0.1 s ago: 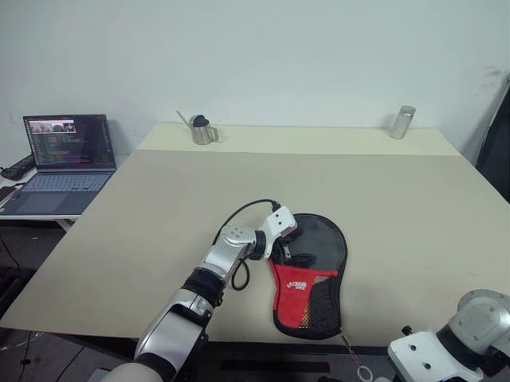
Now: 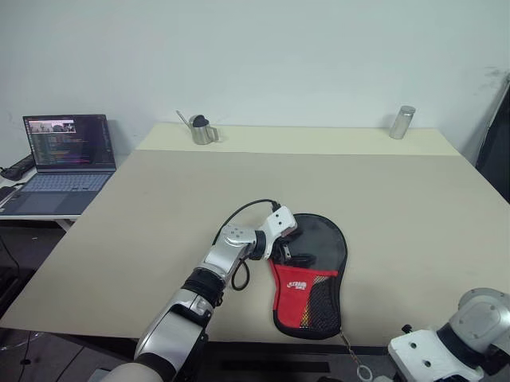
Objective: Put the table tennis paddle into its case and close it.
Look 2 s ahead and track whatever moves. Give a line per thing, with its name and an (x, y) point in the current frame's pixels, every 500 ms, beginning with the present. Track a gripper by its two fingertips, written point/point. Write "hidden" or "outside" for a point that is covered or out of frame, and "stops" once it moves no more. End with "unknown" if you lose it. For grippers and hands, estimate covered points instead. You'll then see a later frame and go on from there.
white pom-pom zipper charm: (382, 380) (344, 365) (325, 353) (356, 354) (347, 357)
left gripper: (303, 231)/(316, 259) (289, 226)/(303, 252) (264, 214)/(279, 239) (202, 195)/(218, 220) (159, 209)/(175, 236)
right gripper: outside outside (360, 268)/(371, 304) (366, 202)/(363, 230) (394, 199)/(391, 225)

